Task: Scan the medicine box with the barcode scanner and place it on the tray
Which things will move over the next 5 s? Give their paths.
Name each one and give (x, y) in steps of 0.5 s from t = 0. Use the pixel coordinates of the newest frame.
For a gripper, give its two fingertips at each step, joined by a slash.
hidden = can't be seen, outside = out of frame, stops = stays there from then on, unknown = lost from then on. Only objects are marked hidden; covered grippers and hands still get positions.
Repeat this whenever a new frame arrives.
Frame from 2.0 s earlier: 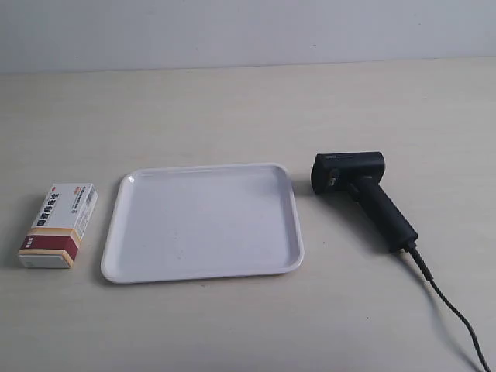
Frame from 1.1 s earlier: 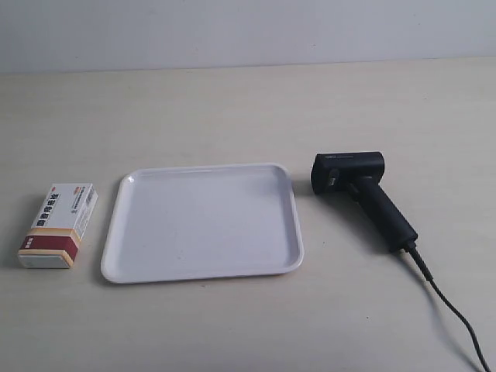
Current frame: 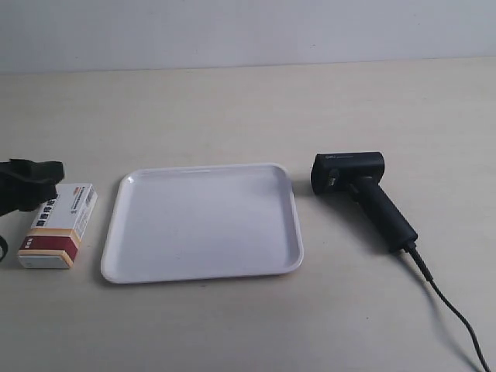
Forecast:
white and red medicine box: (59, 226) (59, 226) (59, 226) (87, 163) (156, 170) (176, 180) (177, 183) (177, 189) (177, 202) stops
black corded barcode scanner: (366, 196) (366, 196) (366, 196) (366, 196) (366, 196) (366, 196) (377, 175) (384, 157) (377, 157) (375, 162) (375, 166)
robot's left gripper: (25, 170)/(65, 171) (37, 203)/(99, 216) (37, 211)/(97, 229) (66, 170)/(98, 188) (168, 148)/(175, 185) (185, 165)/(189, 203) (185, 165)/(189, 203) (180, 183)/(185, 219) (175, 189)/(183, 224) (179, 187)/(185, 224) (184, 191)/(188, 229)
robot's right gripper: outside (477, 142)/(478, 142) (477, 142)/(478, 142) (463, 140)/(468, 141) (344, 186)/(401, 173) (334, 197)/(387, 179) (346, 191)/(380, 173) (363, 162)/(396, 133) (352, 165)/(382, 138) (351, 174)/(380, 147) (350, 172)/(380, 145)

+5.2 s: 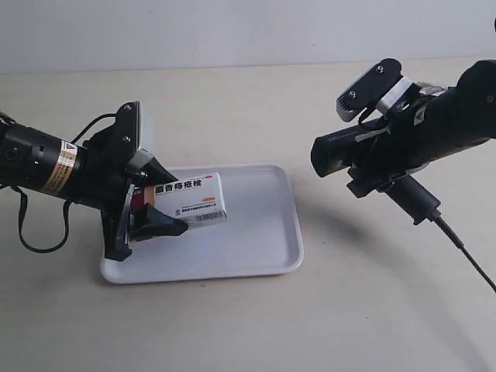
black corded barcode scanner: (376, 167) (371, 176) (366, 185) (363, 190) stops
robot's left gripper: (185, 191)/(187, 229) (170, 181)/(172, 219) (182, 186)/(195, 218) (178, 186)/(200, 228) (156, 112)/(194, 154) outside/(1, 189) outside outside stops
robot's right gripper: (352, 175)/(381, 148) (358, 157)/(390, 129) (345, 189)/(378, 171) (340, 189)/(374, 176) (361, 98)/(414, 85) outside outside stops

